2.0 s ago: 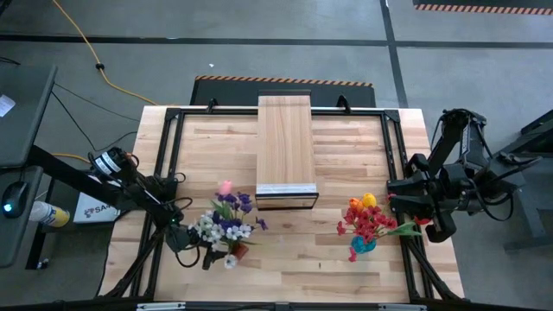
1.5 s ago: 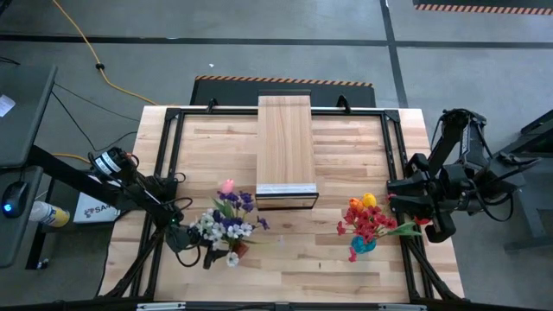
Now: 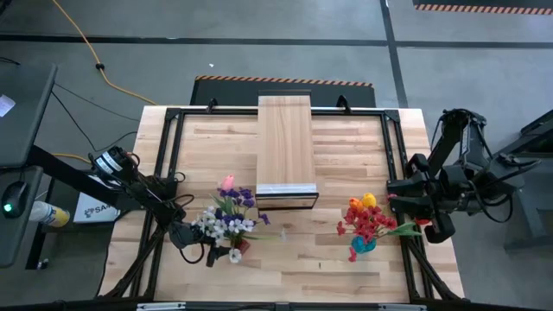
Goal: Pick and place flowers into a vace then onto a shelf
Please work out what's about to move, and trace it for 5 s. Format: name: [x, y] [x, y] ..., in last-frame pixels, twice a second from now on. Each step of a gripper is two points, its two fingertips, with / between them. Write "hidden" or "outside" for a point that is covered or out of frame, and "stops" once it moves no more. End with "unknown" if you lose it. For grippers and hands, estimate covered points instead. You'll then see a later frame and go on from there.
red vase with white, purple and pink flowers: [231, 219] [239, 215] [241, 213] [242, 204] [251, 158] [260, 112] [276, 80] [280, 58] [288, 59] [284, 67] [284, 71]
robot's left gripper: [243, 230]/[240, 252] [248, 239]/[247, 251] [248, 242]/[246, 252] [250, 243]/[248, 255] [257, 212]/[258, 225] [280, 146]/[284, 158] [298, 113]/[304, 122] [291, 84]/[297, 92] [293, 89]/[299, 97] [292, 97]/[297, 104] [292, 100]/[297, 108]
robot's right gripper: [389, 197]/[387, 188] [385, 208]/[382, 198] [385, 208]/[382, 198] [385, 208]/[382, 198] [386, 206]/[384, 196] [393, 189]/[391, 179] [401, 166]/[400, 156] [400, 162]/[399, 152] [398, 155]/[398, 146] stops

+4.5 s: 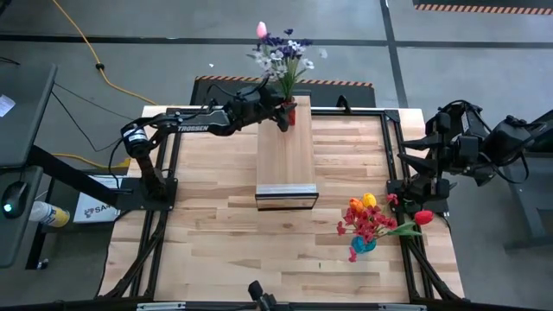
red vase with white, purple and pink flowers: [284, 67] [284, 71] [284, 73] [281, 73] [279, 74] [278, 74] [278, 74] [278, 75] [279, 79] stops
robot's left gripper: [292, 97]/[297, 104] [292, 100]/[297, 108] [291, 101]/[297, 110] [289, 101]/[295, 110] [288, 102]/[294, 112] [286, 103]/[294, 115] [284, 103]/[295, 119] [281, 107]/[291, 123] [276, 110]/[287, 127] [276, 114]/[287, 131] [272, 122]/[281, 143]

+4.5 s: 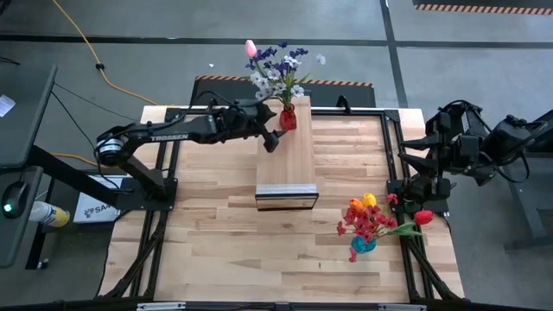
robot's left gripper: [276, 114]/[287, 131] [272, 122]/[281, 143] [266, 153]/[269, 179] [271, 174]/[270, 201] [276, 195]/[274, 224] [277, 199]/[280, 228] [276, 199]/[279, 228] [273, 195]/[279, 223] [273, 193]/[279, 221] [273, 192]/[280, 218] [272, 188]/[280, 213]
robot's right gripper: [398, 155]/[399, 145] [398, 153]/[398, 144] [397, 142]/[399, 134] [404, 176]/[403, 166] [439, 228]/[432, 217] [475, 244]/[465, 234] [438, 189]/[430, 180] [407, 153]/[400, 145] [388, 142]/[384, 134] [420, 174]/[410, 170] [454, 222]/[443, 216]

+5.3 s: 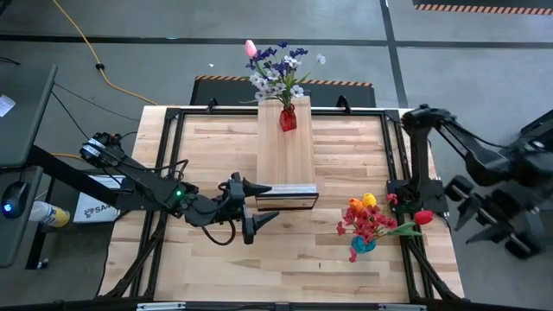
robot's left gripper: [272, 188]/[280, 214] [275, 200]/[279, 227] [276, 213]/[275, 242] [276, 214]/[274, 242] [274, 203]/[278, 230] [274, 201]/[278, 228] [272, 194]/[279, 220] stops
robot's right gripper: [467, 243]/[456, 233] [433, 237]/[429, 226] [376, 202]/[375, 192] [396, 152]/[394, 144] [406, 143]/[404, 136] [423, 145]/[421, 139] [409, 175]/[407, 169] [405, 190]/[404, 185] [399, 183]/[398, 179] [387, 201]/[385, 197] [385, 207]/[384, 202]

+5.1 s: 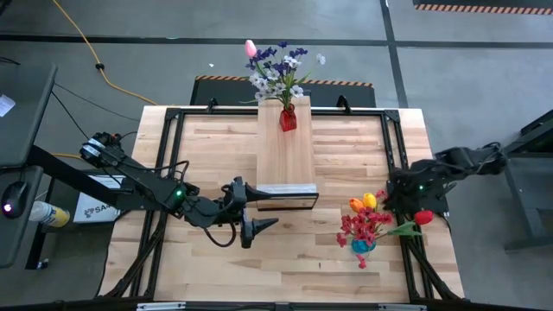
robot's left gripper: [272, 195]/[279, 221] [273, 198]/[278, 225] [273, 199]/[278, 225] [274, 204]/[277, 231] [279, 209]/[282, 234] [297, 221]/[301, 241] [300, 226]/[305, 244] [303, 235]/[311, 246] [313, 242]/[323, 255] [328, 251]/[339, 266] [327, 251]/[337, 269]
robot's right gripper: [383, 209]/[382, 204] [381, 214]/[381, 209] [375, 207]/[376, 203] [376, 213]/[377, 210] [376, 217]/[378, 213] [377, 219]/[379, 215] [379, 221]/[380, 217] [381, 222]/[382, 218] [388, 227]/[388, 223] stops

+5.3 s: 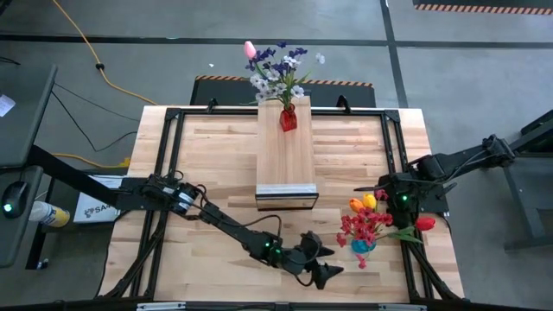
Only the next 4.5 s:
blue vase with red, orange and yellow flowers: [372, 228] [371, 229] [370, 230] [370, 231] [370, 230] [369, 229] [368, 230] [367, 231] [364, 234] [362, 238]
robot's right gripper: [386, 226]/[386, 223] [381, 224]/[382, 221] [375, 224]/[376, 222] [372, 225]/[373, 222] [373, 229]/[375, 227] [371, 233]/[372, 231] [367, 235]/[368, 233] [373, 238]/[374, 236] [367, 240]/[368, 239] [367, 244]/[368, 242]

